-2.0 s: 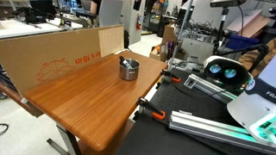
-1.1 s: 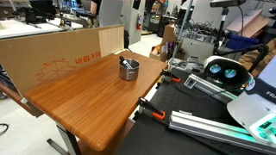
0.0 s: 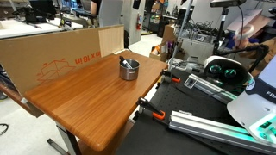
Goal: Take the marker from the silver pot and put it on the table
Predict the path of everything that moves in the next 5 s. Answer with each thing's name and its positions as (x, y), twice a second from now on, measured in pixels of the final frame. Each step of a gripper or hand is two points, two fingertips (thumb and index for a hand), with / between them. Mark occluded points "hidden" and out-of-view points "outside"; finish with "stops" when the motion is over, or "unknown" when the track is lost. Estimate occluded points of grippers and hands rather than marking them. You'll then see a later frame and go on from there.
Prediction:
white marker with black cap: (127, 65) (127, 65) (127, 65) (127, 65) (127, 65) (127, 65) (127, 65) (127, 65) (126, 64) (125, 62) (124, 59)
human hand: (242, 38)/(236, 37) (270, 6)/(265, 4) (259, 2)/(254, 2) (251, 6)/(247, 5) (245, 11)/(240, 10) (240, 15)/(235, 16) (237, 18)/(233, 18) (238, 18)/(233, 18) (238, 17)/(234, 18) (242, 12)/(236, 12) (248, 4)/(243, 4)
gripper: (147, 12)/(136, 9) (147, 12)/(136, 9) (147, 12)/(136, 9) (148, 21)/(137, 20) (142, 40)/(132, 43) (134, 49)/(125, 54) (130, 56)/(121, 62) (125, 59)/(119, 62) (122, 58)/(120, 59) (121, 57)/(119, 58) (117, 50)/(115, 51)

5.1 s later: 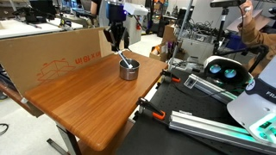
white marker with black cap: (123, 58) (109, 46) (100, 53) (98, 74) (97, 82) (95, 86) (93, 89) (91, 92) (92, 92) (94, 90) (95, 89)
human hand: (249, 3)/(244, 3) (254, 1)/(248, 1) (244, 4)/(238, 6) (239, 8)/(234, 9) (237, 11)/(231, 12) (239, 10)/(234, 11) (244, 6)/(238, 7) (249, 2)/(243, 3) outside outside outside
gripper: (116, 49)/(114, 51) (101, 34)/(99, 35) (92, 42)/(89, 43) (90, 66)/(87, 68) (87, 78)/(83, 80) (89, 81)/(84, 84) (92, 76)/(79, 82) (88, 70)/(74, 76) (77, 48)/(59, 51) (79, 45)/(62, 49) (79, 45)/(62, 49)

